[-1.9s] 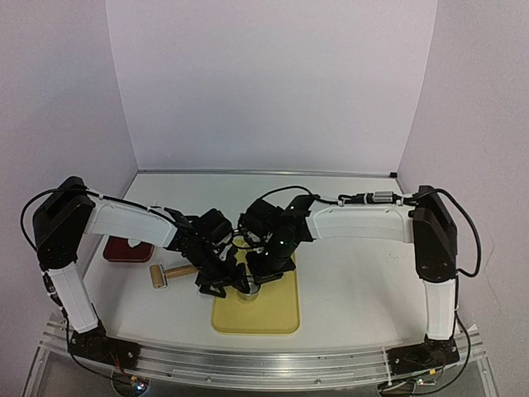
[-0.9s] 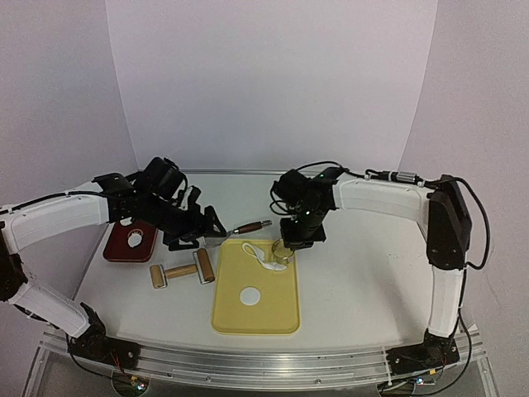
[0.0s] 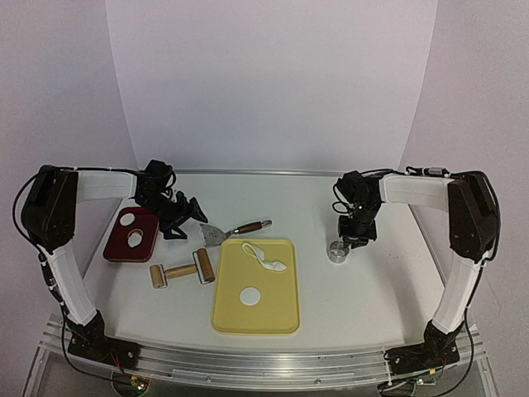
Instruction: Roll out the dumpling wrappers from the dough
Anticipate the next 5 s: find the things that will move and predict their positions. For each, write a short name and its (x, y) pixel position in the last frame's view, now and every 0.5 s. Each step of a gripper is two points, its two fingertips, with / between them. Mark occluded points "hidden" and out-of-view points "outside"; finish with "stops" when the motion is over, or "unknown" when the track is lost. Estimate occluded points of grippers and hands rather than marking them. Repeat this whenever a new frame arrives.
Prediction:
metal spatula with wooden handle: (233, 232) (233, 232) (239, 225) (239, 207) (243, 216) (251, 224) (257, 229) (288, 264) (303, 284) (295, 287) (281, 287)
left gripper: (187, 237)/(207, 222) (203, 238)/(213, 230) (213, 225)/(216, 222) (205, 210)/(207, 206) (205, 218)/(207, 215) (216, 226)/(218, 222) (215, 232)/(218, 229) (205, 270)/(216, 265) (204, 294)/(218, 291) (212, 299)/(220, 297) (215, 298)/(219, 295)
right gripper: (344, 245)/(349, 249) (344, 241)/(361, 243) (342, 227)/(361, 232) (311, 192)/(327, 207) (281, 193)/(295, 211) (266, 212)/(276, 225) (273, 217)/(279, 226) (301, 250)/(308, 258) (314, 270)/(322, 277) (305, 273)/(313, 280) (293, 273)/(299, 280)

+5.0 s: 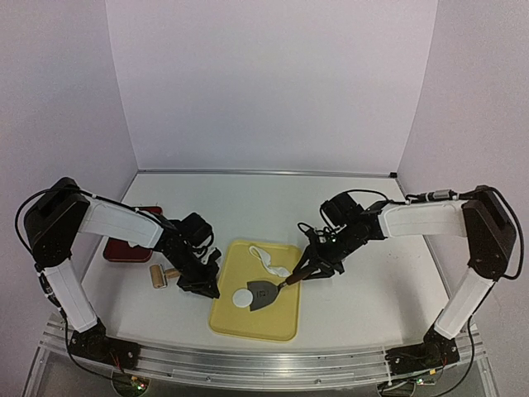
metal spatula with wooden handle: (281, 287) (262, 292) (256, 294) (247, 277) (237, 255) (201, 244) (178, 241) (170, 230) (162, 229) (159, 233) (157, 236)
round white dough wrapper: (242, 298) (229, 301) (227, 304) (219, 285) (209, 261) (174, 251) (154, 246) (147, 232) (139, 231) (138, 237) (140, 241)
left gripper: (215, 298)/(219, 295) (215, 298)/(220, 296) (213, 298)/(221, 297) (179, 263)/(195, 255) (138, 220)/(163, 203) (131, 201)/(152, 184) (137, 199)/(158, 181) (141, 199)/(162, 182) (141, 199)/(162, 183) (141, 202)/(162, 185) (139, 204)/(161, 189)
right gripper: (293, 273)/(299, 280) (276, 278)/(282, 284) (270, 281)/(276, 288) (262, 263)/(269, 272) (253, 241)/(260, 250) (214, 232)/(221, 242) (188, 233)/(195, 241) (176, 226)/(181, 232) (165, 225)/(170, 230) (160, 230)/(165, 235) (158, 234)/(161, 239)

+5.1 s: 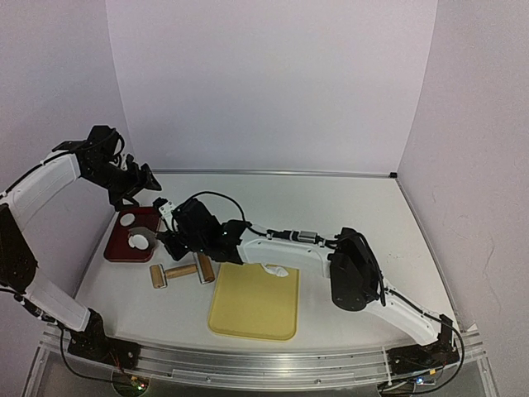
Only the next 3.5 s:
metal spatula with wooden handle: (156, 237) (150, 240) (153, 233) (206, 212) (321, 194) (326, 219) (324, 227) (325, 231)
round white dough wrapper: (141, 242) (132, 254) stops
left gripper: (139, 205)/(161, 189) (136, 203)/(159, 187) (131, 195)/(154, 178) (122, 190)/(147, 172) (121, 206)/(146, 189) (118, 216)/(144, 198) (116, 218)/(142, 200) (112, 218)/(139, 201)
right gripper: (157, 235)/(160, 240) (152, 244)/(154, 250) (157, 240)/(159, 247) (210, 217)/(212, 225) (318, 191)/(322, 196) (330, 214)/(336, 218) (336, 208)/(351, 216) (347, 197)/(371, 205)

